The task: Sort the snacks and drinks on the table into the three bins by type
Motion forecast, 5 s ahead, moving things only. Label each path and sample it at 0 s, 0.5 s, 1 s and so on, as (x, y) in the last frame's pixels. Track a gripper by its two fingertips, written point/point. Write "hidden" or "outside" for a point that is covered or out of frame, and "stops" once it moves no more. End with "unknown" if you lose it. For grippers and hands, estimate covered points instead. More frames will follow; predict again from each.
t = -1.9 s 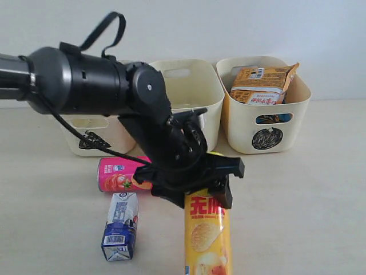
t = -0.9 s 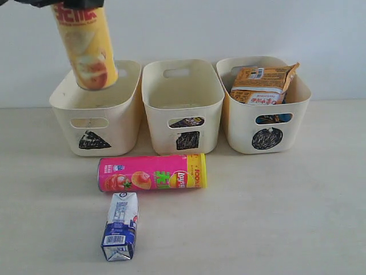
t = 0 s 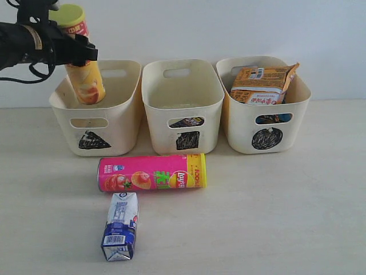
yellow chips can: (79, 55) (94, 95) stops
pink chips can: (152, 173) (152, 173) (152, 173) (152, 173) (152, 173) (152, 173) (152, 173) (152, 173) (152, 173) (152, 177) (162, 160)
robot's left gripper: (65, 45)/(95, 51) (45, 50)/(92, 57) (28, 17)/(32, 17) (75, 54)/(77, 55) (108, 102)/(108, 105) (125, 135)/(121, 154) (145, 136)/(145, 184) (155, 140)/(153, 186) (165, 148)/(161, 191) (174, 165)/(170, 198) (176, 145)/(175, 179)

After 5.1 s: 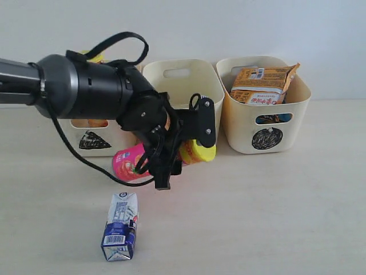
yellow chips can: (94, 95) (94, 95) (94, 95) (94, 95) (98, 93) (106, 89) (118, 88) stops
pink chips can: (164, 156) (174, 124) (129, 40) (67, 39) (57, 42) (78, 50) (85, 70) (81, 84) (77, 98) (76, 104) (76, 104)
robot's left gripper: (177, 139)/(177, 173) (176, 104)/(190, 139) (117, 9)/(152, 30) (33, 3)/(70, 17) (48, 17)/(82, 29) (68, 34)/(98, 42) (70, 49)/(107, 59) (62, 29)/(94, 37) outside outside (24, 128)/(27, 129)

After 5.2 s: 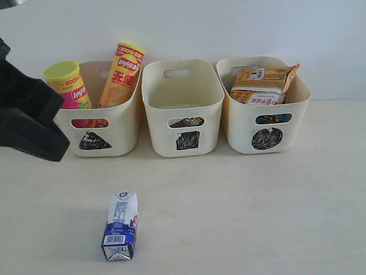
blue and white milk carton: (121, 226) (121, 226) (121, 226) (121, 226) (120, 226) (124, 208) (144, 137) (159, 117) (175, 97) (183, 89) (183, 101)
robot's left gripper: (52, 148)/(56, 149) (56, 219)/(114, 226) (86, 215)/(135, 222) (98, 219)/(143, 222) (108, 222)/(142, 222) (114, 216)/(140, 217) (140, 117)/(166, 115) (179, 21)/(205, 22) (186, 53)/(207, 56) (177, 80)/(197, 85) (171, 75)/(194, 80)

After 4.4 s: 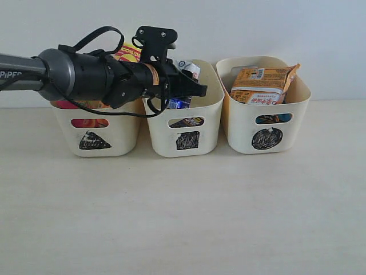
blue and white milk carton: (183, 87) (183, 98) (183, 110) (183, 119) stops
robot's left gripper: (180, 79)/(199, 84) (171, 76)/(200, 82) (158, 63)/(160, 64) (88, 65)/(91, 65) (12, 84)/(14, 83) outside outside outside outside outside outside

